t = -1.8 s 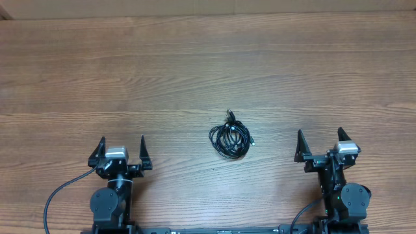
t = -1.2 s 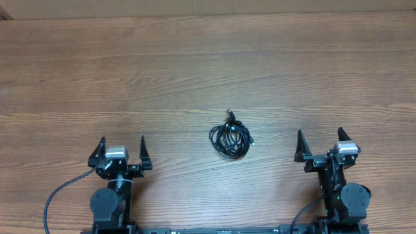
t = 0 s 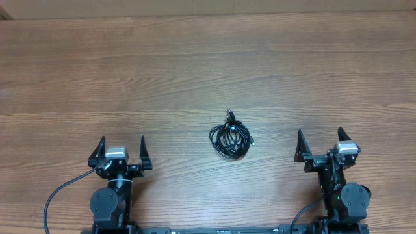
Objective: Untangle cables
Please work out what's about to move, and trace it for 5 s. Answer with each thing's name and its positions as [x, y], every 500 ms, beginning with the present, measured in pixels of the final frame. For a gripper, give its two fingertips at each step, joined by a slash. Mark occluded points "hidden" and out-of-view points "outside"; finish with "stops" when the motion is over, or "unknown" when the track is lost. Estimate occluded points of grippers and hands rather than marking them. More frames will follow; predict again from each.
long black USB cable: [231, 137] [231, 137] [231, 137] [231, 137] [231, 137] [231, 137] [231, 137] [231, 137] [231, 137] [215, 127] [188, 111]
short black USB cable: [231, 139] [231, 139] [231, 139] [231, 139] [231, 139] [231, 139] [231, 139] [231, 139] [231, 139] [215, 130] [188, 114]
robot's left gripper: [106, 138]/[141, 136] [105, 138]/[141, 136] [134, 129]/[167, 142] [112, 132]/[155, 150] [120, 113]/[158, 123] [131, 118]/[162, 110] [141, 127]/[168, 114] [142, 136]/[169, 122] stops
robot's right gripper: [302, 132]/[338, 129] [302, 132]/[338, 129] [268, 159]/[295, 132] [280, 164]/[313, 131] [276, 142]/[302, 115] [257, 139]/[277, 138] [228, 132]/[256, 135] [223, 127]/[243, 128] [222, 137]/[235, 137] [220, 138]/[220, 138] [190, 103]/[190, 103]

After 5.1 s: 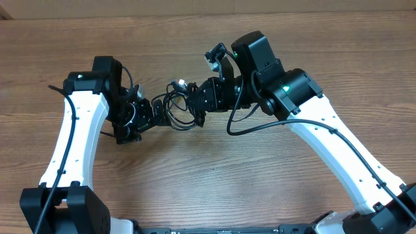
long black USB cable: [183, 108] [187, 109] [192, 110] [195, 112] [190, 116] [192, 118] [191, 119] [190, 122] [191, 129] [193, 135] [193, 142]
short black USB cable: [183, 110] [187, 112] [192, 114] [194, 115] [188, 120] [190, 121] [190, 122] [190, 125] [190, 134] [193, 141] [194, 148]
robot's left gripper: [142, 138]/[170, 123] [153, 128]/[171, 119] [168, 123]/[180, 118] [169, 125]/[184, 121] [168, 120]/[184, 113] [170, 119]/[170, 119] [160, 123]/[180, 115] [169, 119]/[169, 119] [160, 123]/[179, 116] stops

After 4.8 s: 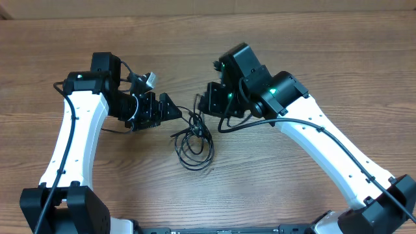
long black USB cable: [194, 139] [192, 144] [192, 144] [192, 144] [192, 144] [192, 144] [192, 144] [195, 139] [201, 129] [203, 104] [202, 108]
short black USB cable: [194, 145] [194, 151] [194, 151] [194, 151] [194, 151] [194, 151] [194, 151] [198, 144] [205, 132] [201, 107] [200, 112]
robot's left gripper: [161, 122]/[181, 114] [160, 122]/[179, 112] [167, 119]/[195, 115] [176, 129]/[183, 127] [165, 117]/[192, 117] [184, 117]/[200, 126] [194, 122]/[204, 133] [193, 128]/[197, 134] [206, 107]/[206, 107] [200, 81]/[200, 81] [206, 81]/[206, 81]
robot's right gripper: [200, 108]/[201, 108] [184, 107]/[197, 109] [227, 98]/[259, 106] [256, 97]/[287, 111] [253, 96]/[284, 110] [254, 93]/[284, 107] [254, 99]/[284, 112] [254, 101]/[284, 114] [246, 103]/[276, 116] [207, 96]/[233, 105] [201, 98]/[220, 107]

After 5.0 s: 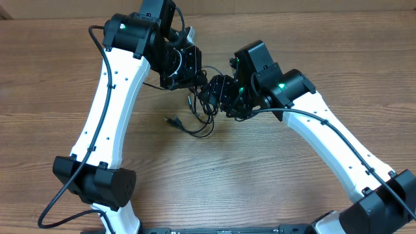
long black USB cable: [202, 108] [216, 112] [229, 108] [235, 91] [214, 131] [205, 147] [205, 147] [196, 148] [191, 146] stops
short black USB cable: [200, 112] [197, 108] [194, 101] [189, 94] [176, 132] [168, 149] [168, 149] [165, 149] [163, 147] [161, 148] [165, 150]
robot's left gripper: [206, 81]/[206, 81] [212, 80]/[212, 80] [105, 91]/[105, 91] [88, 110]/[89, 110] [100, 108]/[102, 106] [101, 112]/[113, 101] [127, 109]/[141, 101] [137, 109]/[152, 101] [164, 104]/[178, 95] [175, 102]/[186, 95] [178, 98]/[178, 98]
robot's right gripper: [201, 98]/[220, 107] [216, 108]/[218, 109] [256, 116]/[256, 116] [251, 73]/[252, 73] [207, 97]/[235, 100] [190, 119]/[209, 119] [196, 126]/[202, 128] [189, 130]/[189, 130] [175, 123]/[175, 123] [172, 130]/[172, 130] [172, 130]/[172, 130]

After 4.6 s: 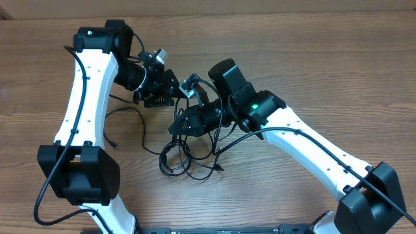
long black USB cable: [188, 146] [189, 145] [185, 124] [180, 110] [181, 118] [184, 126] [181, 120] [175, 110] [165, 104] [157, 98] [158, 99]
short black USB cable: [161, 149] [166, 150] [163, 136] [160, 127] [161, 131] [164, 135] [175, 133] [190, 130] [180, 135] [172, 138] [172, 138]
robot's left gripper: [175, 102]/[186, 95] [173, 99]/[174, 99] [163, 95]/[163, 95] [158, 57]/[158, 57] [166, 89]/[166, 89] [175, 91]/[176, 91] [173, 92]/[173, 92] [76, 65]/[76, 65] [64, 59]/[64, 58] [81, 34]/[81, 33] [80, 35]/[80, 35]
robot's right gripper: [172, 130]/[172, 130] [176, 129]/[176, 129] [219, 119]/[219, 119] [217, 112]/[220, 113] [186, 114]/[201, 113] [185, 112]/[200, 111] [213, 123]/[213, 123] [295, 119]/[295, 119] [276, 107]/[302, 125] [192, 125]/[211, 120] [143, 129]/[162, 106]

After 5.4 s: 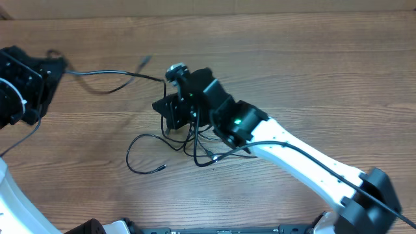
long black USB cable: [170, 112] [176, 129] [177, 132] [174, 113] [177, 123] [185, 133] [203, 140] [197, 143] [194, 144] [194, 141] [194, 140]
short black USB cable: [172, 138] [180, 156] [185, 166] stops
robot's left gripper: [64, 63]/[64, 63] [51, 89]/[51, 89] [65, 80]/[65, 80] [93, 39]/[93, 39] [86, 37]/[86, 37] [46, 86]/[48, 81] [94, 82]/[109, 58] [120, 78]/[121, 40] [137, 72]/[137, 44] [136, 74]/[137, 47] [148, 73]/[149, 52]
robot's right gripper: [156, 104]/[156, 104] [228, 56]/[228, 56] [249, 64]/[262, 65] [154, 123]/[176, 113] [145, 127]/[145, 127] [151, 78]/[151, 78] [159, 81]/[159, 81] [159, 80]/[159, 80] [134, 105]/[134, 104] [149, 83]/[149, 83] [133, 96]/[133, 96]

